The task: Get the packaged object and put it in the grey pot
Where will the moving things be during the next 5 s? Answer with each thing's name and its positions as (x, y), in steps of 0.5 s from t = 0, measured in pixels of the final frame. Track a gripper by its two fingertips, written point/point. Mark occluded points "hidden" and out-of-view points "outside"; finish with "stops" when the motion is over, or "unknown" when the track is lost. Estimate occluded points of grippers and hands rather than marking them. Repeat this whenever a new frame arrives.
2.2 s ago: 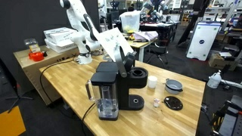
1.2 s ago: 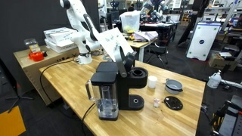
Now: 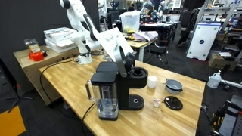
gripper: (187, 32)/(183, 36) (182, 34)/(179, 38) (182, 45)/(180, 50) (182, 44)/(181, 50) (175, 45)/(175, 51) (176, 59)/(176, 66) (175, 58)/(176, 65) (171, 58)/(171, 64) (165, 70)/(165, 76) (164, 70)/(163, 76) (161, 68)/(161, 75)

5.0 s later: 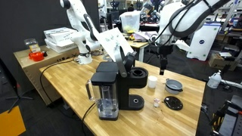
gripper: (161, 68)/(161, 75) (157, 77)/(158, 84) (156, 82)/(157, 89) (154, 81)/(155, 88) (154, 87)/(156, 95) (152, 91)/(153, 99) (154, 91)/(153, 99) (156, 93)/(155, 101) (156, 94)/(155, 102) (157, 96)/(156, 105) (157, 97)/(156, 105)

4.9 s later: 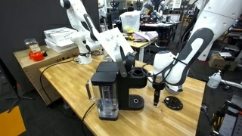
small white and pink packaged cup: (157, 102) (157, 102) (157, 102) (156, 103) (156, 103) (156, 103) (157, 100) (160, 91) (167, 82) (174, 79) (177, 77)
gripper: (157, 97)/(155, 105) (157, 97)/(156, 105) (156, 98)/(155, 106) (156, 98)/(155, 106) (157, 99)/(156, 107) (157, 101)/(156, 105) (156, 98)/(155, 103) (159, 90)/(158, 94) (167, 80)/(165, 83) (176, 78)/(174, 81) (178, 77)/(174, 79)

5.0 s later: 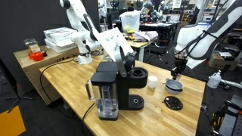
small white and pink packaged cup: (177, 77) (177, 77) (176, 77) (175, 77) (175, 79) (175, 81) (175, 84) (174, 87) stops
gripper: (178, 77)/(174, 79) (176, 76)/(172, 78) (176, 76)/(172, 78) (176, 77)/(172, 78) (178, 78)/(173, 79) (176, 81)/(171, 82) (177, 84)/(172, 85) (178, 83)/(170, 84) (181, 82)/(172, 84) (195, 83)/(187, 88) (197, 83)/(189, 88)

